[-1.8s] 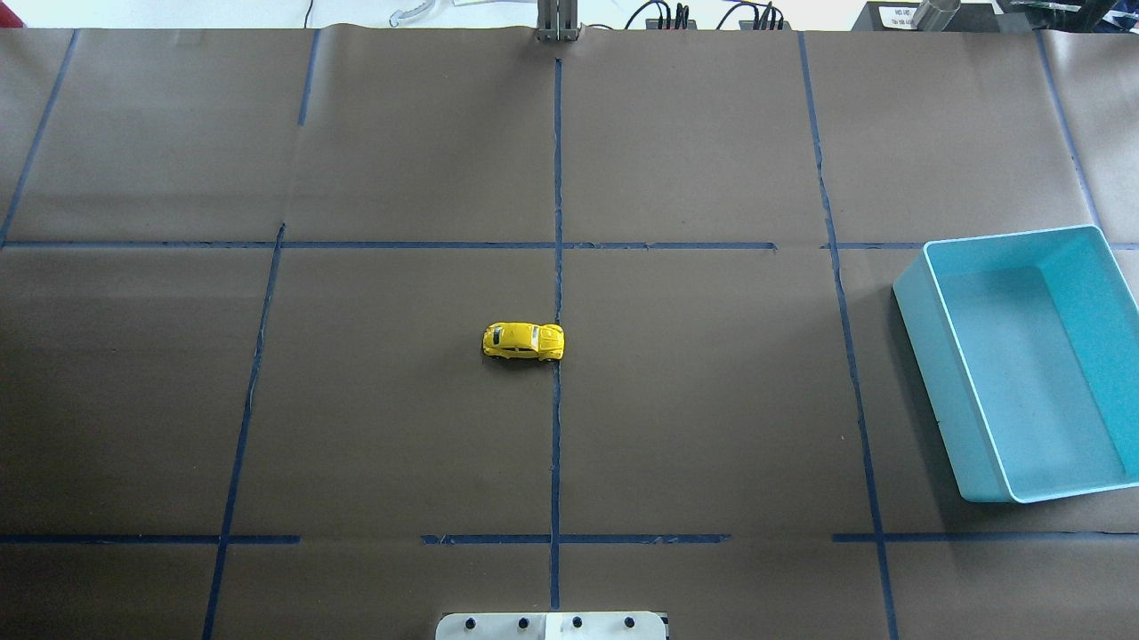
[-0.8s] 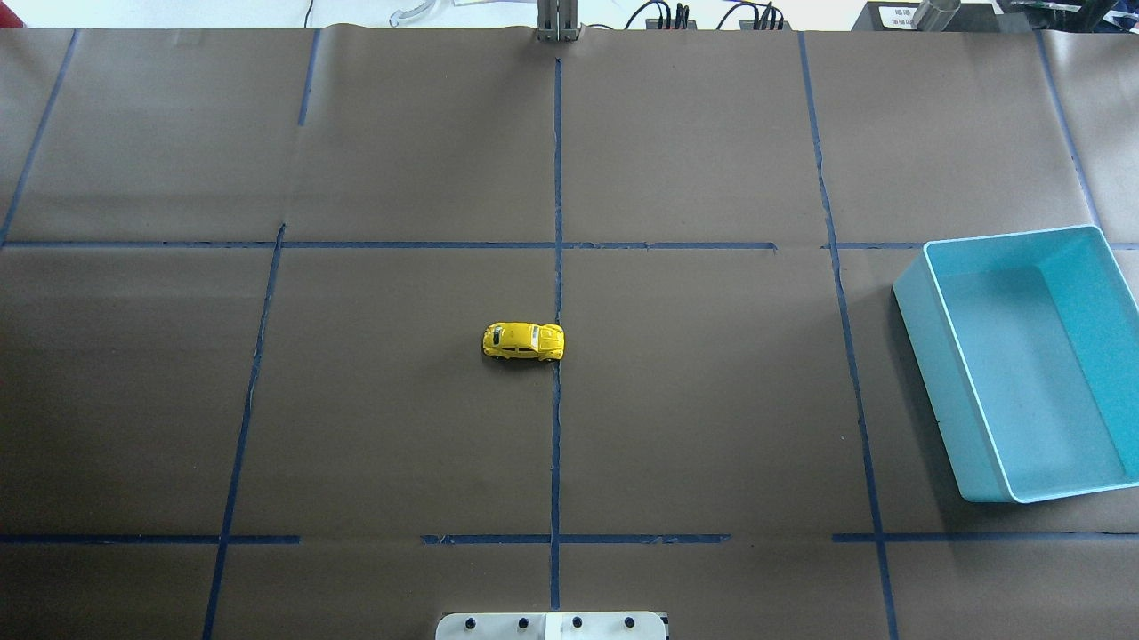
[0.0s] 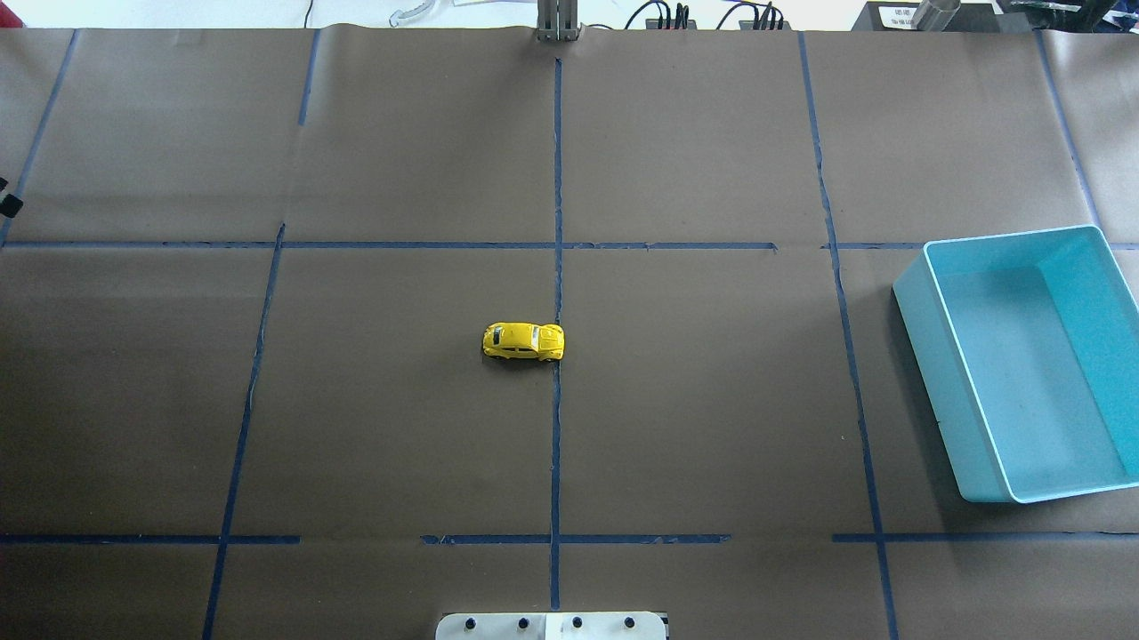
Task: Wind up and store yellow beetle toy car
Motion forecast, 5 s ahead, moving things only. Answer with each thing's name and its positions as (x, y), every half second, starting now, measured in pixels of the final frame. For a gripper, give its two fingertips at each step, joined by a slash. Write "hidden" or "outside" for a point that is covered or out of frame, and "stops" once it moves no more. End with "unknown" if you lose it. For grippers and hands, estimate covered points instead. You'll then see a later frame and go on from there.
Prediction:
yellow beetle toy car: (523, 341) (523, 341) (523, 341) (523, 341) (523, 341) (523, 341) (523, 341) hidden hidden hidden (569, 324)
robot's left gripper: outside/(22, 220) (185, 232)/(227, 266) (361, 269)/(393, 317) (528, 300)/(558, 357) (587, 292)/(600, 358) (574, 290)/(567, 356) (553, 306)/(549, 368) (551, 320)/(546, 381) (551, 332)/(548, 373) (555, 328)/(552, 362) (588, 317)/(586, 351)

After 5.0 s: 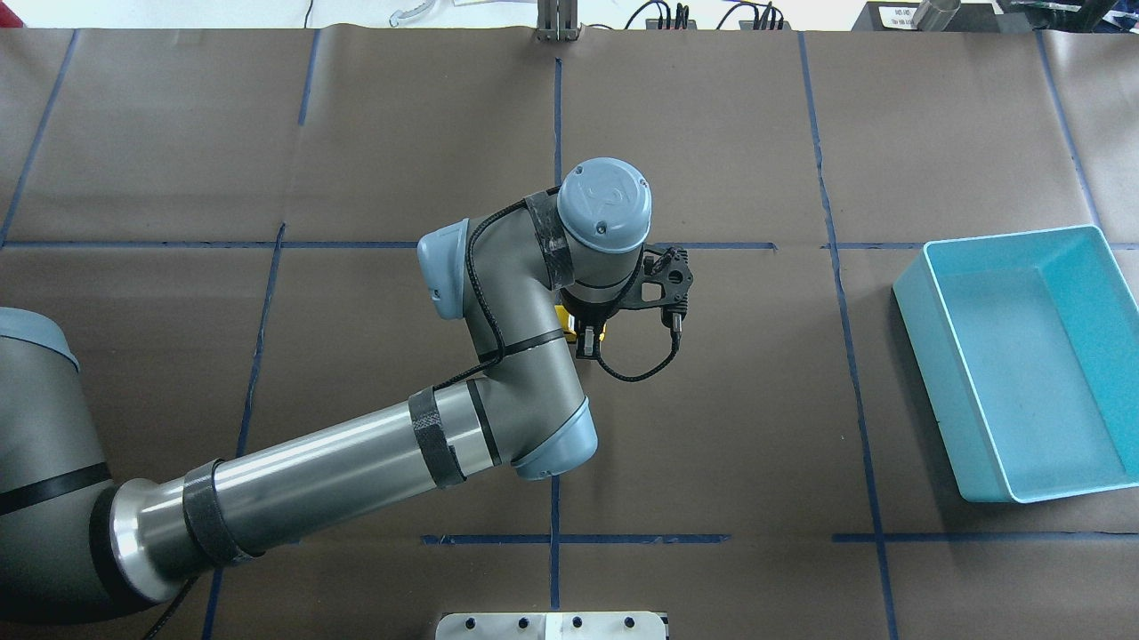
yellow beetle toy car: (569, 324) (569, 323) (566, 319) (553, 318) (536, 313) (516, 313) (503, 312) (481, 316) (470, 318) (457, 320) (439, 321)
robot's left gripper: (588, 317)/(586, 351) (608, 311)/(607, 346) (591, 307)/(591, 341) (577, 307)/(576, 340) (564, 302)/(564, 335) (543, 305)/(543, 337) (526, 303)/(526, 336) (509, 308)/(507, 340) (497, 311)/(496, 344) (479, 309)/(477, 341) (463, 312)/(460, 344)

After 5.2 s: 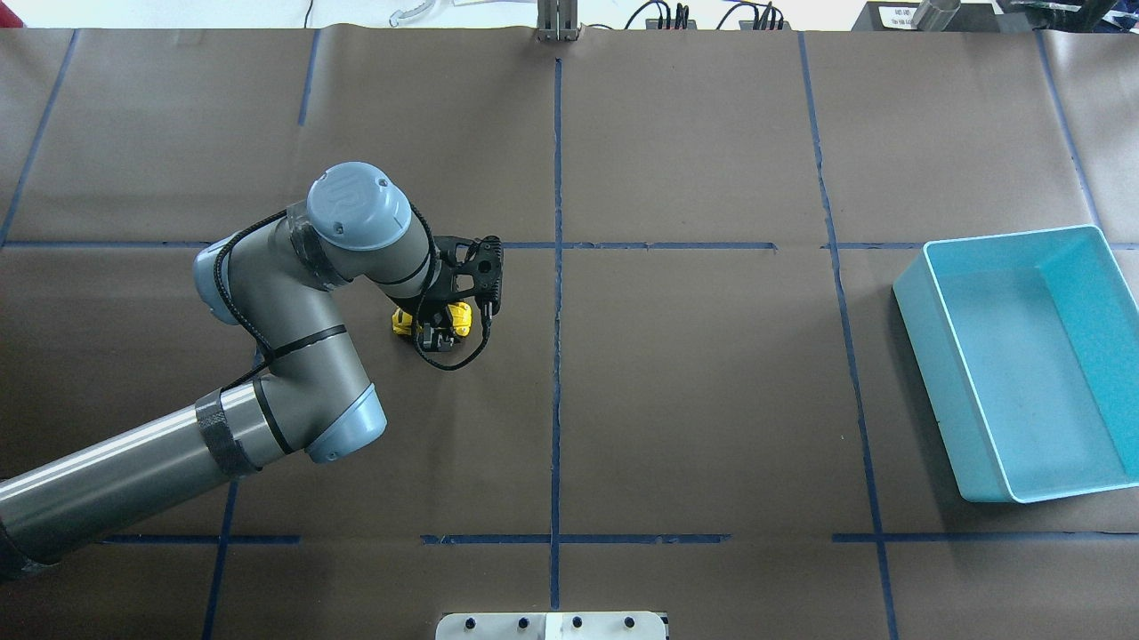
yellow beetle toy car: (432, 322) (438, 325) (523, 338) (727, 367) (819, 380) (852, 385) (883, 389) stops
robot's left gripper: (461, 313)/(458, 346) (461, 310)/(456, 349) (459, 296)/(452, 355) (455, 293)/(449, 352) (428, 289)/(425, 347) (398, 272)/(399, 330) (335, 231)/(341, 288) (196, 205)/(212, 256) outside/(20, 243) outside outside
robot's right gripper: outside outside outside outside outside outside outside (1121, 295)/outside (978, 348)/(1000, 285) (921, 389)/(922, 318) (907, 432)/(899, 363)

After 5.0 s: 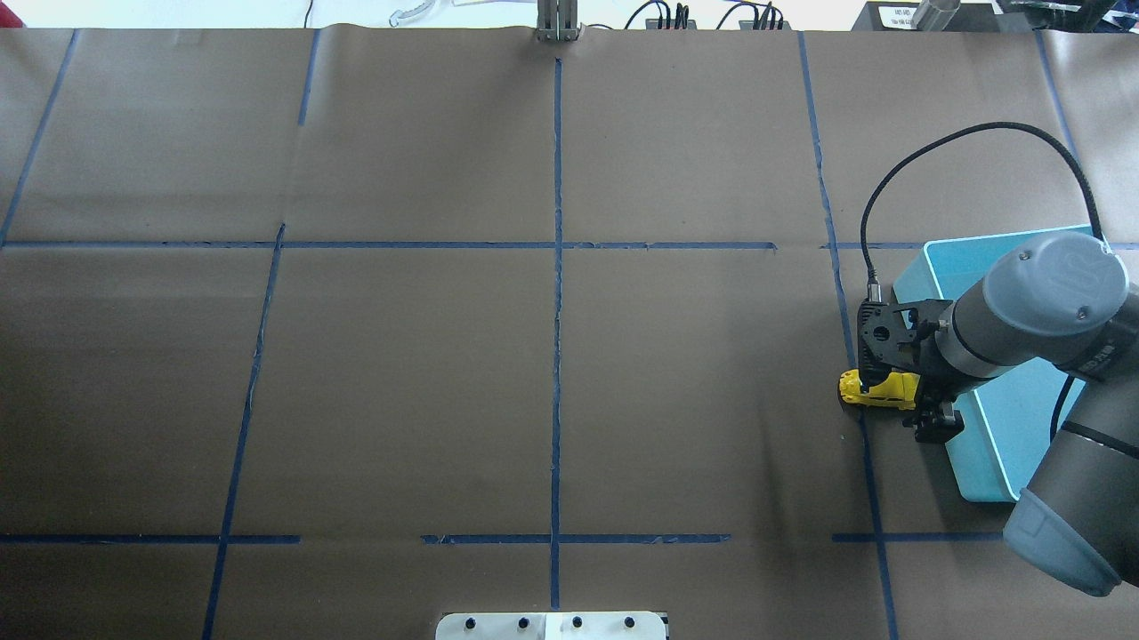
yellow beetle toy car: (883, 389) (883, 389) (882, 388) (881, 386) (890, 375) (975, 355) (1059, 347) (1046, 352) (1027, 366) (1014, 370) (1014, 370)
robot's right gripper: (907, 432)/(899, 363) (894, 435)/(885, 369) (887, 434)/(879, 372) (879, 414)/(874, 376) (889, 397)/(885, 362) (978, 359)/(972, 323) (1068, 362)/(1056, 328) (1051, 370)/(1040, 338) (1024, 386)/(1013, 356) (1016, 388)/(1005, 357) (1037, 394)/(1014, 329)

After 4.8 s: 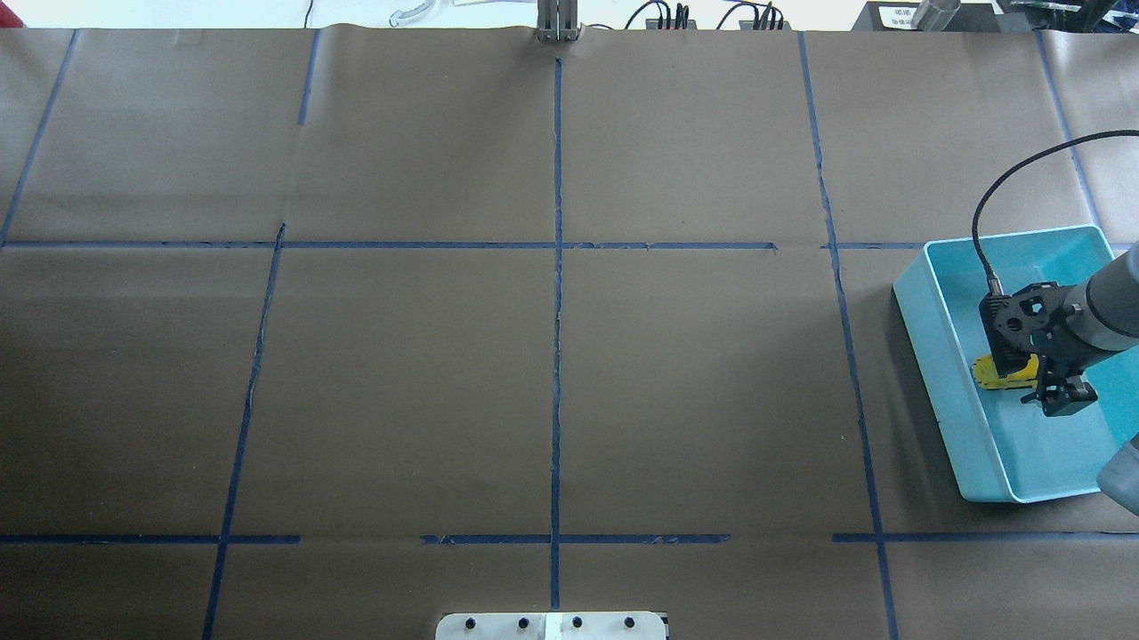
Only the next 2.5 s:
robot's right gripper: (1023, 398)/(1002, 342) (1122, 358)/(1111, 290) outside outside outside outside

